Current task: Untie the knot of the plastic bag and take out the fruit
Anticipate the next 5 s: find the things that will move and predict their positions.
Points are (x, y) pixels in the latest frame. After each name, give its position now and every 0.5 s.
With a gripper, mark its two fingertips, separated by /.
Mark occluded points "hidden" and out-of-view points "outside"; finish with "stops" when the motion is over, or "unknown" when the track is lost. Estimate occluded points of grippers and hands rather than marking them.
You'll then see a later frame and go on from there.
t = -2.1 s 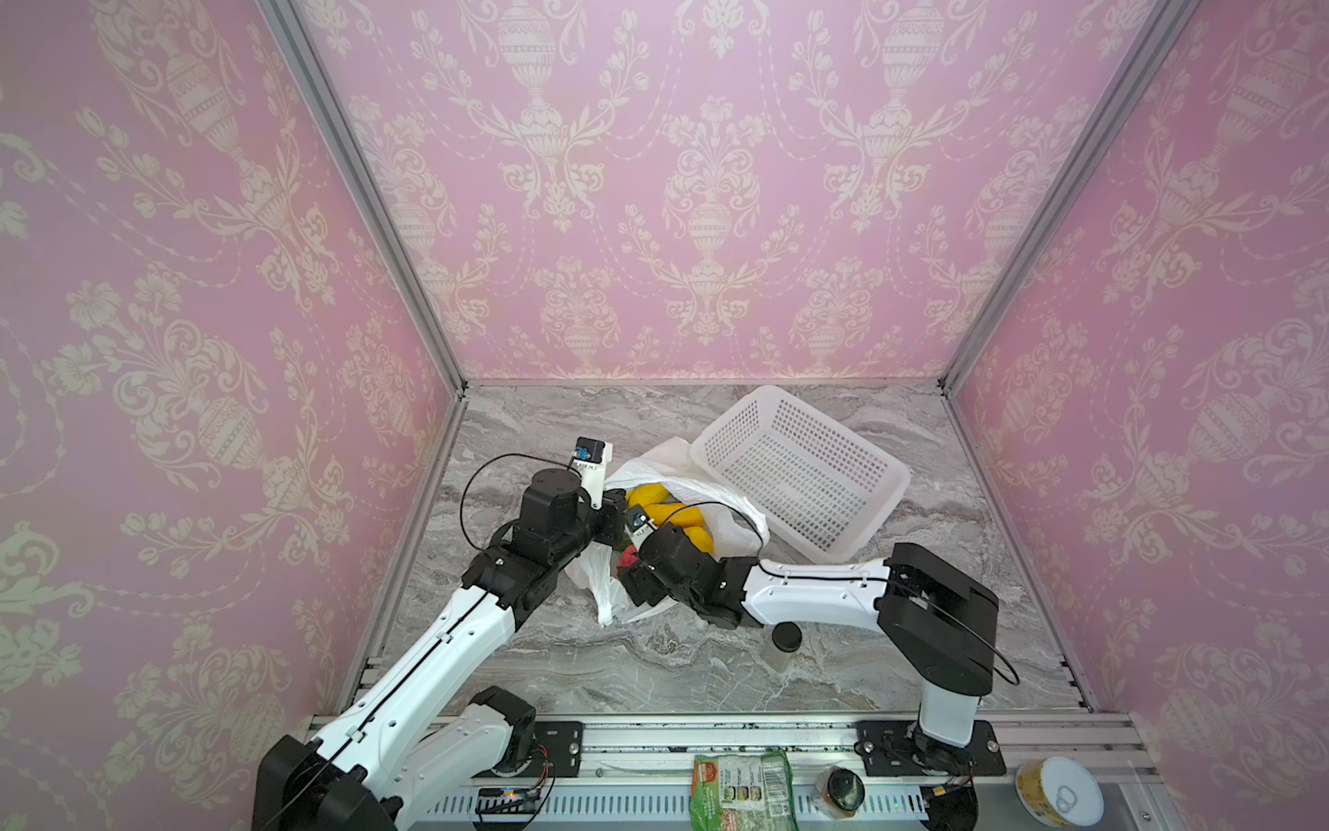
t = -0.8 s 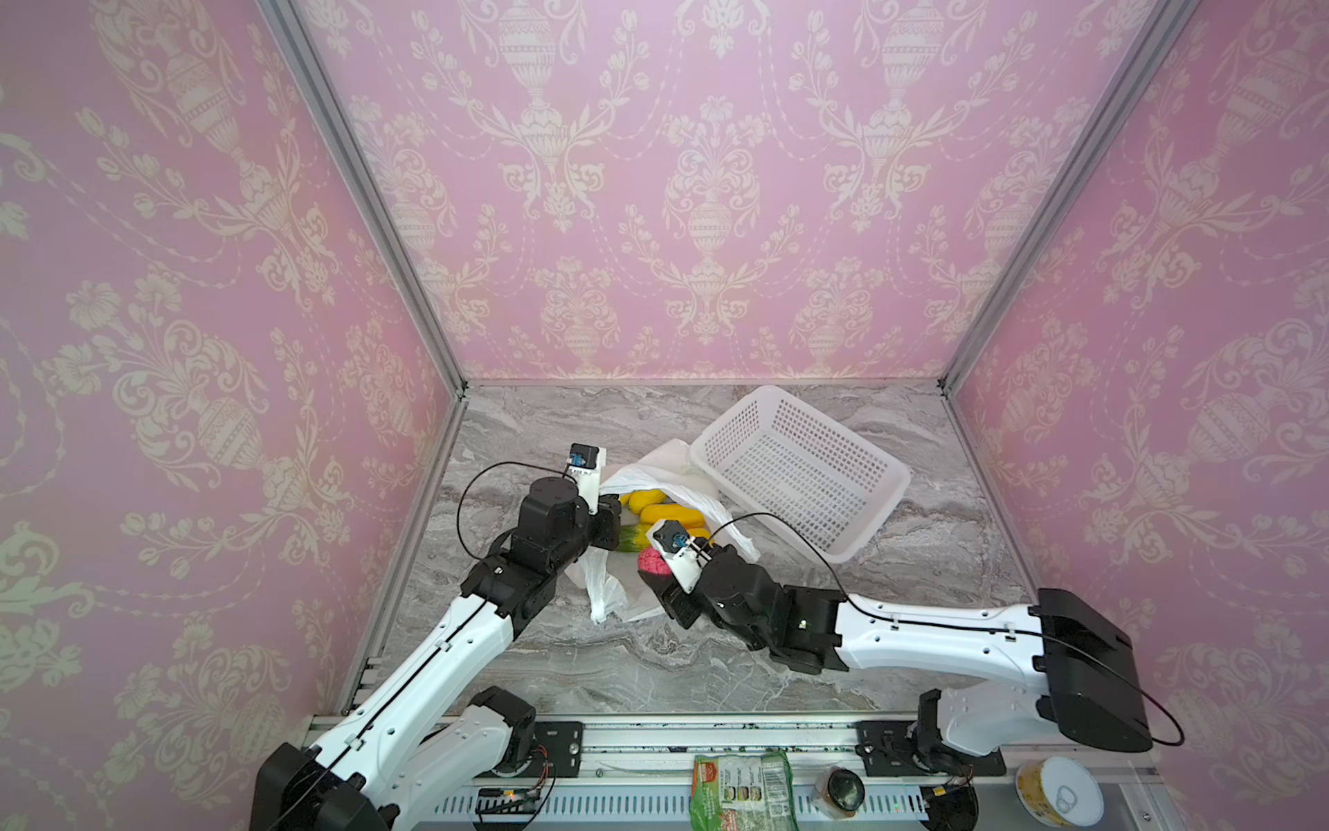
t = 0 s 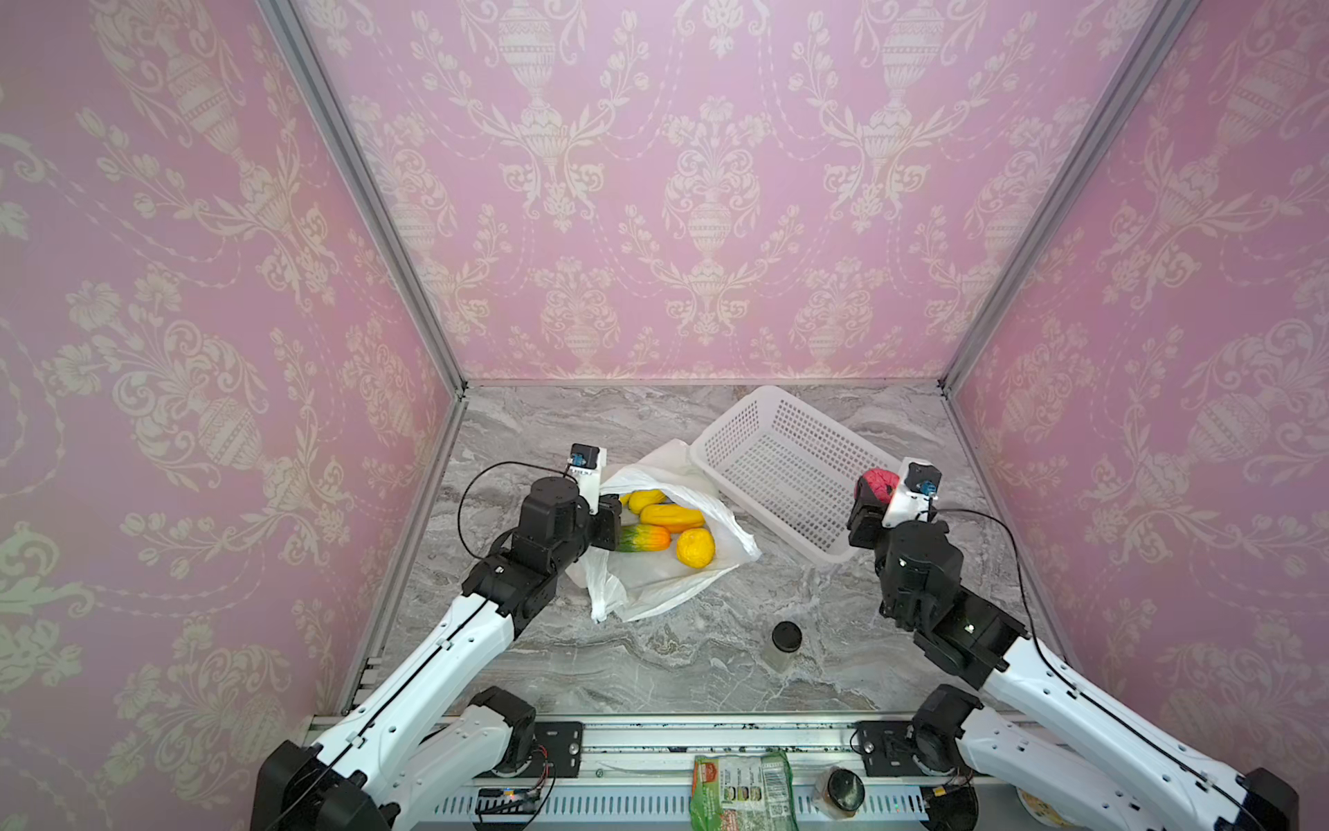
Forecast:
round red fruit: (878, 488) hidden hidden hidden hidden (831, 499) stops
round orange fruit: (694, 546) (694, 546) (694, 546) (694, 546) (694, 546) (694, 546) hidden hidden hidden (687, 536) (725, 535)
robot's right gripper: (861, 480)/(897, 485) (824, 494)/(854, 496) (817, 486)/(846, 488) (816, 489)/(859, 494) (796, 485)/(834, 474) (659, 582)/(679, 550) (658, 570)/(680, 543) (658, 549)/(694, 520) (668, 543)/(700, 522) (669, 536)/(693, 520) (691, 533)/(714, 514)

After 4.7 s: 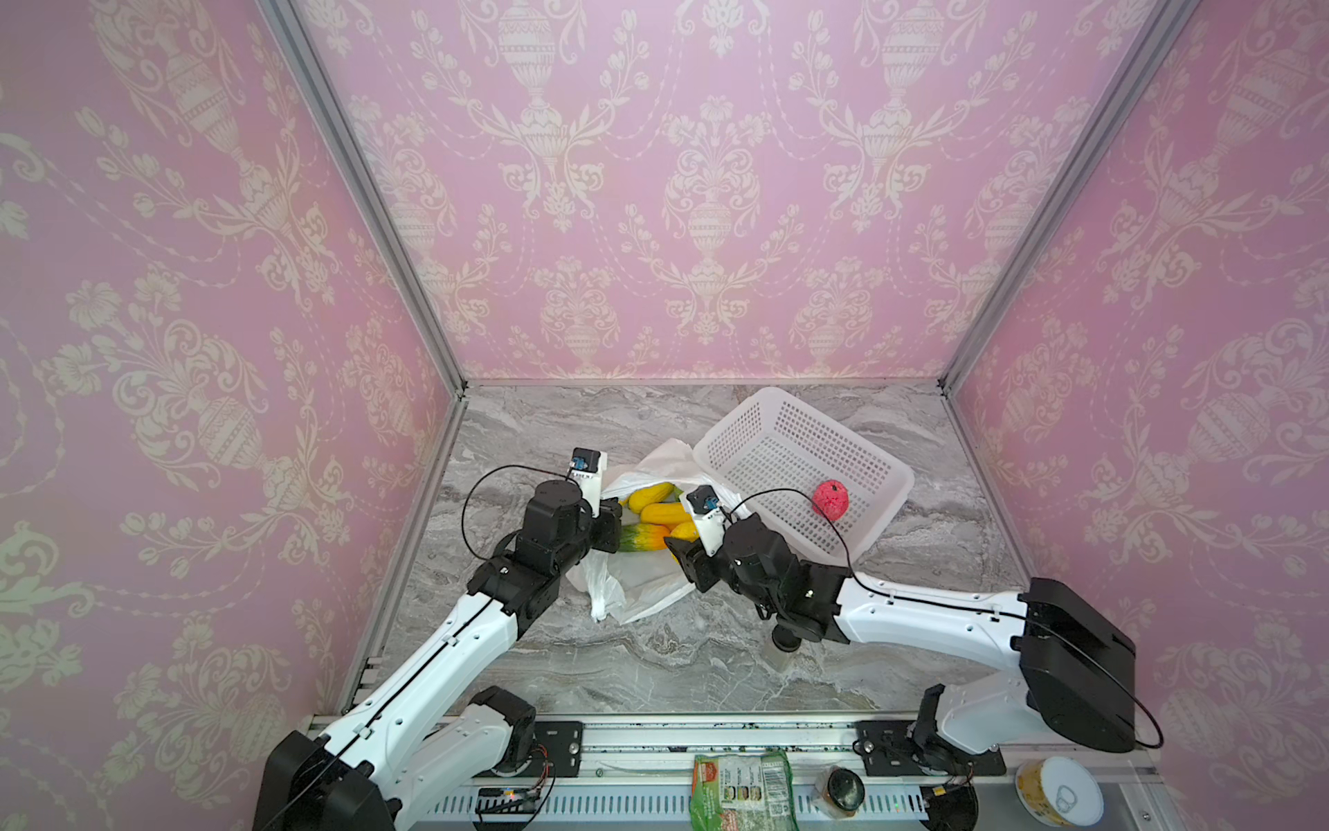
white plastic bag: (658, 530) (671, 542) (697, 560) (652, 495) (628, 504) (630, 526) (631, 553) (627, 563) (623, 573) (625, 564) (626, 556)
round orange fruit: (687, 536) (748, 534) (776, 529) (707, 487) (737, 493) (800, 485) (797, 514) (808, 519) (818, 524) stops
small yellow pear-like fruit: hidden (635, 522) (681, 557) hidden hidden hidden (624, 548) (610, 544) (596, 540) hidden hidden
oblong yellow mango: (652, 497) (664, 520) (715, 552) (659, 510) (613, 506) (617, 529) (627, 575) hidden hidden hidden hidden
green and orange papaya: (642, 538) (659, 551) (762, 553) hidden hidden hidden (615, 597) stops
long orange-yellow fruit: (669, 513) (689, 531) (740, 575) (669, 536) hidden hidden (646, 602) hidden hidden hidden hidden
robot's left gripper: (615, 498)/(617, 498) (623, 499)/(624, 499) (625, 495)/(626, 495) (627, 376)/(628, 376) (614, 467)/(616, 467) (618, 427)/(619, 427) (625, 453)/(627, 453) (619, 464)/(621, 464) (605, 473)/(615, 475) (572, 493)/(609, 495) (553, 522)/(602, 524)
robot's right gripper: (668, 537)/(692, 519) (732, 522)/(757, 505) (753, 514)/(777, 502) (683, 475)/(705, 462) (721, 479)/(744, 467) (789, 470)/(816, 472) (764, 470)/(815, 471) (665, 521)/(712, 493) (626, 535)/(655, 518) (613, 515)/(630, 505) (626, 476)/(628, 475)

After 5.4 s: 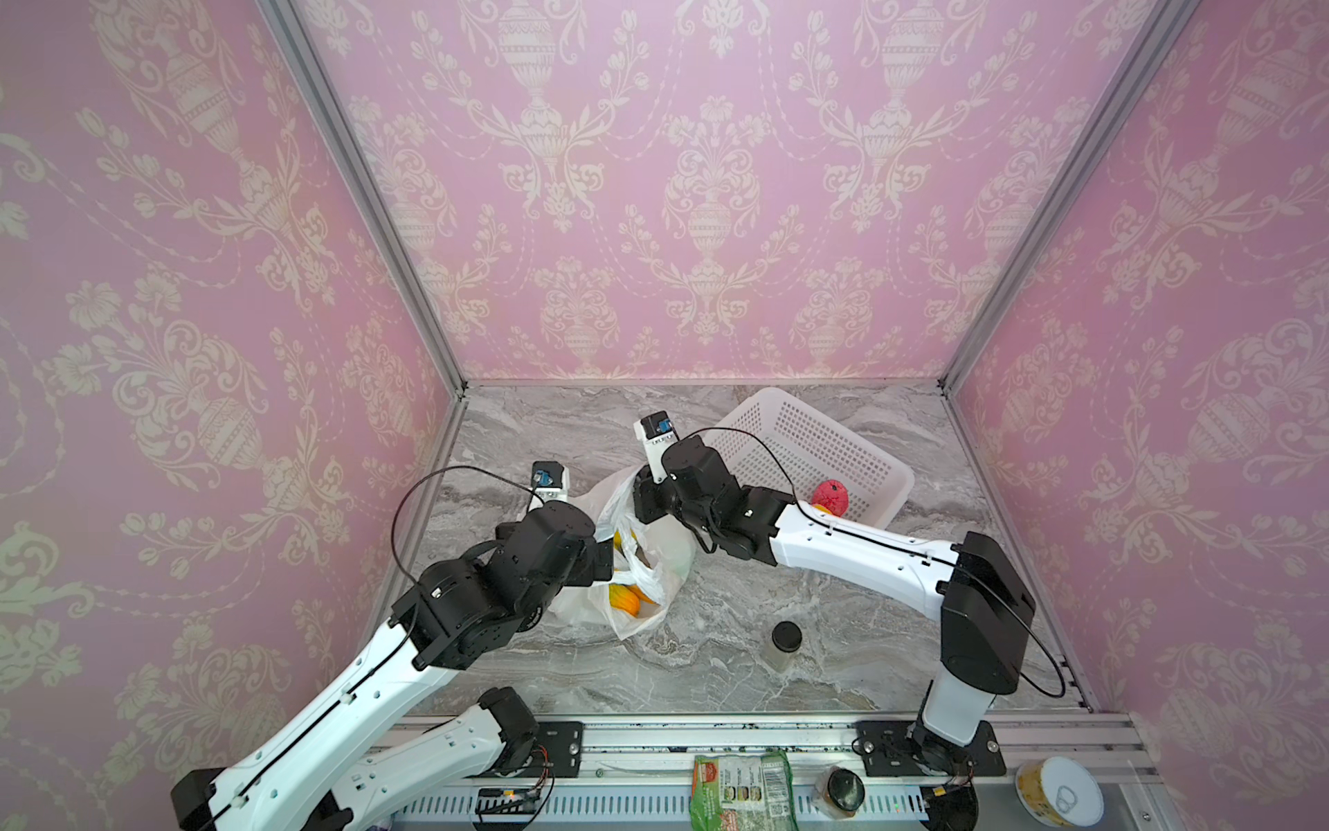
white plastic bag: (627, 548) (611, 521) (611, 513) (620, 472) (631, 463) (623, 494) (615, 492) stops
oblong yellow mango: (619, 544) (619, 517) hidden (631, 499) (640, 480) (621, 486) (594, 488) stops
green and orange papaya: (625, 598) (648, 557) (646, 565) (640, 528) (648, 521) (629, 542) hidden hidden hidden hidden hidden
long orange-yellow fruit: hidden hidden hidden hidden (654, 505) hidden (621, 494) (623, 482) (627, 489) hidden (631, 476)
robot's left gripper: (539, 529)/(606, 531) (530, 515)/(597, 512) (603, 515)/(621, 514) (583, 434)/(584, 434) (597, 448)/(599, 447) (588, 517)/(590, 517) (562, 517)/(563, 516) (549, 515)/(550, 514) stops
robot's right gripper: (630, 473)/(632, 472) (636, 424)/(636, 424) (646, 424)/(646, 424) (672, 411)/(673, 411) (666, 404)/(703, 400) (641, 515)/(668, 496) (602, 561)/(611, 553) (573, 524)/(605, 507) (595, 522)/(635, 500) (584, 501)/(621, 480) (587, 501)/(631, 481)

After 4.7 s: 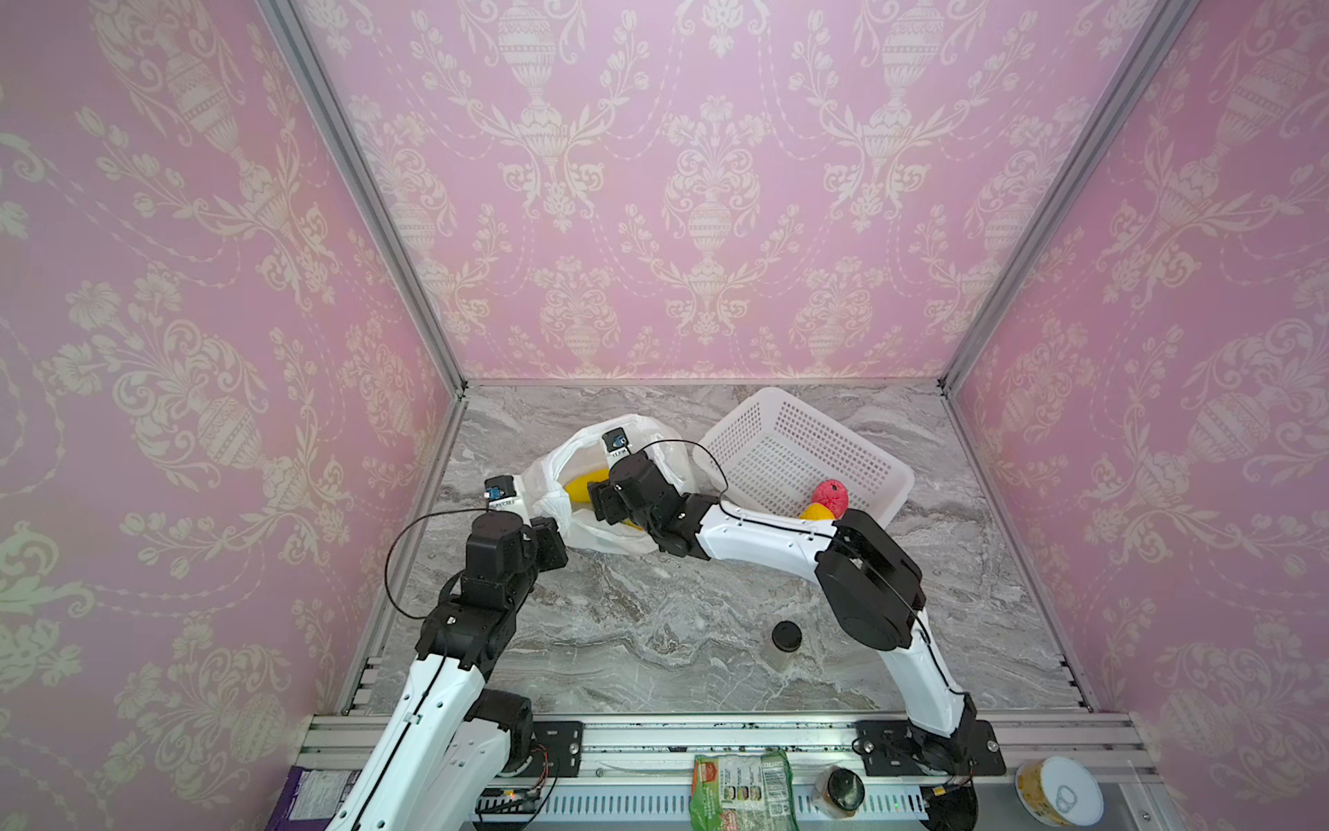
long orange-yellow fruit: hidden (631, 476) (638, 474) (640, 476) (635, 476) (635, 476) (637, 480) (642, 497) (646, 497) (649, 497) (661, 497)
robot's left gripper: (549, 519)/(550, 519) (548, 519)/(550, 518) (548, 518)/(550, 518) (549, 518)/(550, 518) (550, 517)/(552, 517) (555, 514)/(556, 514) (554, 513)/(556, 513) (554, 514)/(556, 514) (554, 514)/(556, 513) (554, 514)/(556, 513) (575, 504)/(576, 504)
robot's right gripper: (589, 485)/(625, 469) (588, 495)/(631, 476) (615, 488)/(634, 479) (575, 481)/(593, 469) (562, 480)/(579, 467) (557, 483)/(574, 470) (553, 484)/(569, 470) (536, 503)/(549, 484) (542, 517)/(551, 496) (541, 516)/(549, 495) (587, 517)/(599, 497)

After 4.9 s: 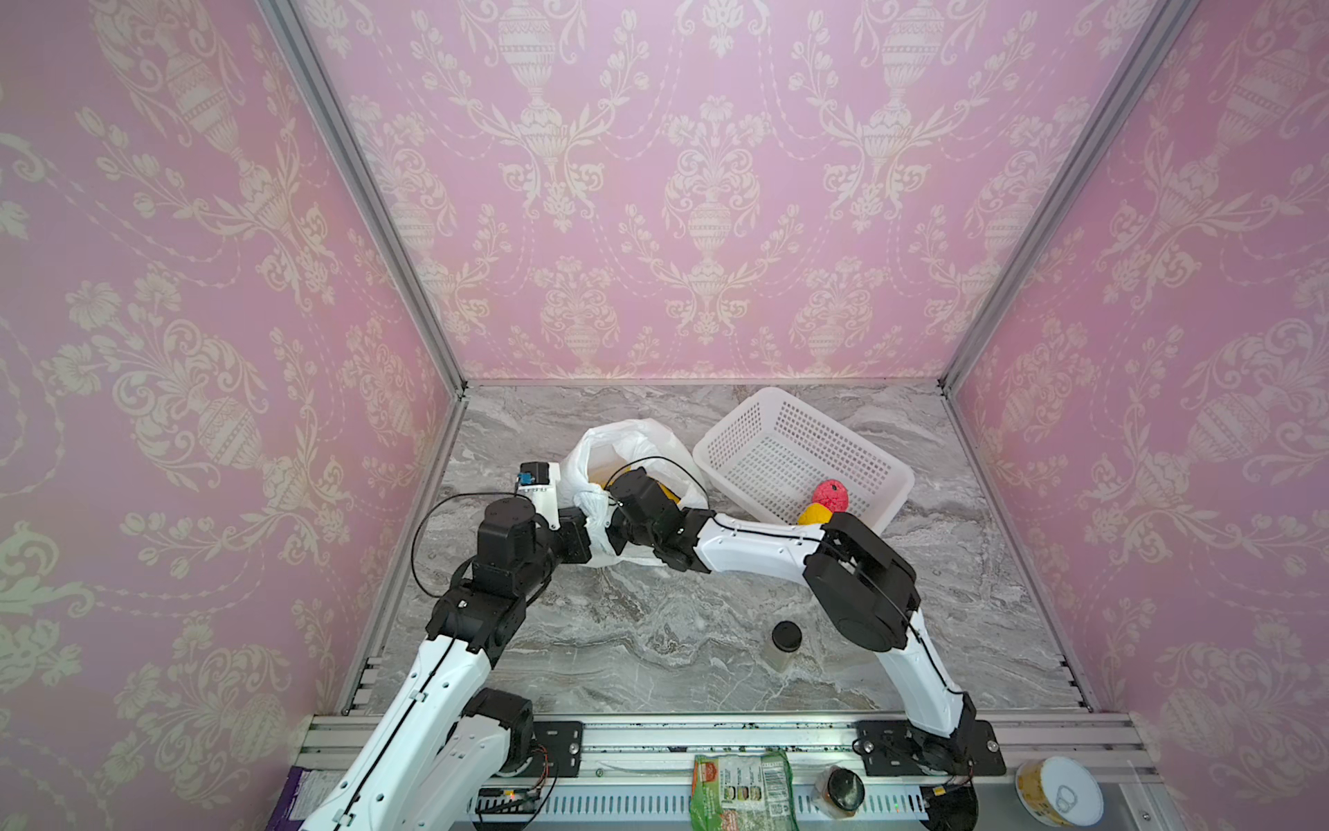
small yellow pear-like fruit: hidden (621, 521) (715, 480) (816, 478) hidden (729, 472) stops
robot's left gripper: (586, 510)/(587, 509) (550, 506)/(552, 505) stops
robot's right gripper: (577, 521)/(587, 501) (594, 517)/(608, 497) (694, 477)/(715, 462) (803, 472)/(827, 475) (783, 466)/(819, 472) (740, 470)/(781, 459) (622, 522)/(636, 507) (601, 500)/(612, 490) (589, 503)/(622, 477) (589, 495)/(625, 465) (609, 499)/(630, 482)

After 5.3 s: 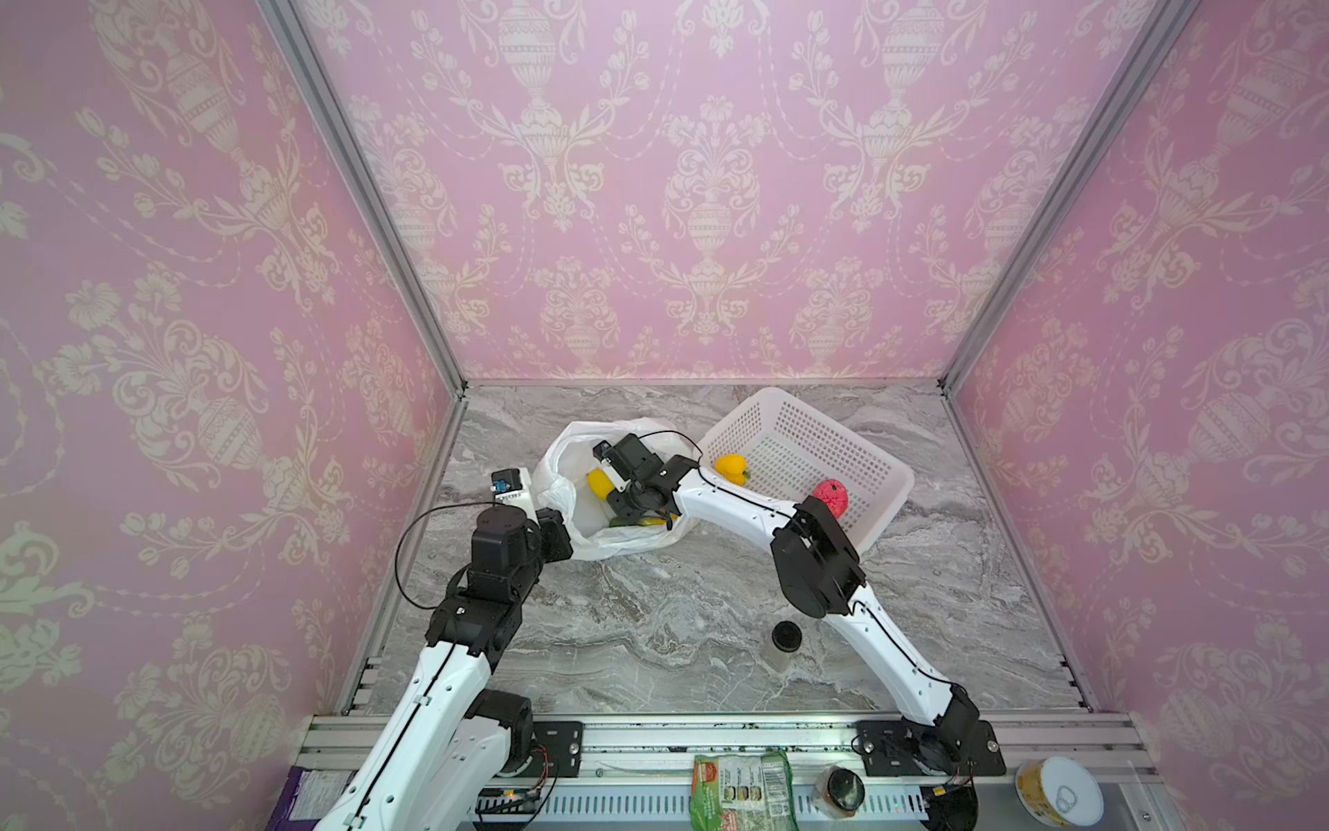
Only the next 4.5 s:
oblong yellow mango: (604, 486) (615, 480) (675, 457) (753, 443) (775, 453) (764, 467) stops
robot's right gripper: (616, 505)/(630, 493) (613, 497)/(627, 485) (661, 500)/(675, 486) (767, 451)/(785, 451) (765, 475)/(781, 477) (769, 468)/(808, 474) (719, 490)/(759, 469) (641, 562)/(659, 532) (588, 513)/(598, 501) (635, 521)/(648, 506)

